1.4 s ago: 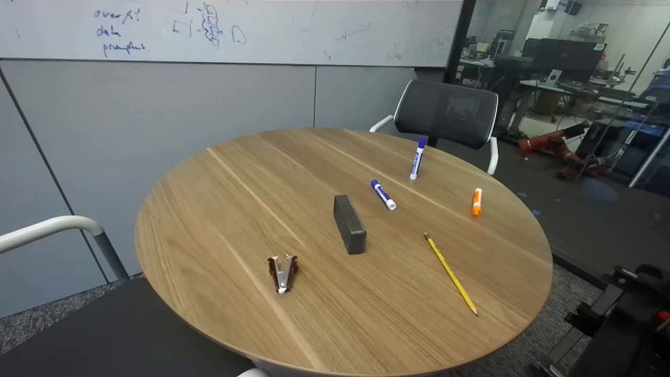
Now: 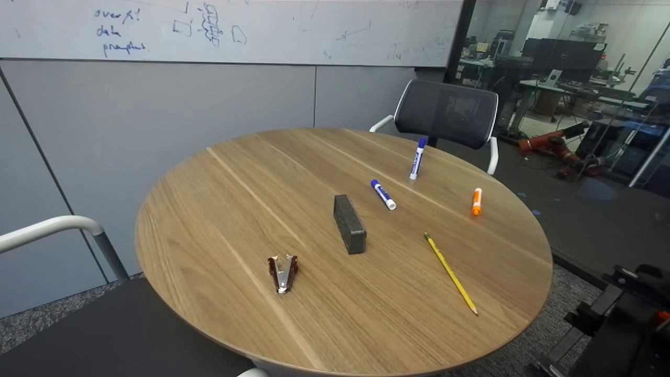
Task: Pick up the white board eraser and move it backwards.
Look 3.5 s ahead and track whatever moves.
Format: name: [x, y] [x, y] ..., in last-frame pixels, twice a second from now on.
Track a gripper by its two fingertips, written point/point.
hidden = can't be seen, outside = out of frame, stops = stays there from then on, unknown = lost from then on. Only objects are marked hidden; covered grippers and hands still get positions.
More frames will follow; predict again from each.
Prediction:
dark gray whiteboard eraser: [350, 224] [350, 224] [350, 224] [350, 224] [350, 224] [376, 249] [402, 274] [427, 297]
gripper: outside [533, 48]/[473, 44] [424, 146]/[370, 151] [378, 209]/[332, 216] [362, 220]/[333, 225] [349, 210]/[334, 212] [396, 241]/[381, 246] [428, 281]/[406, 288]

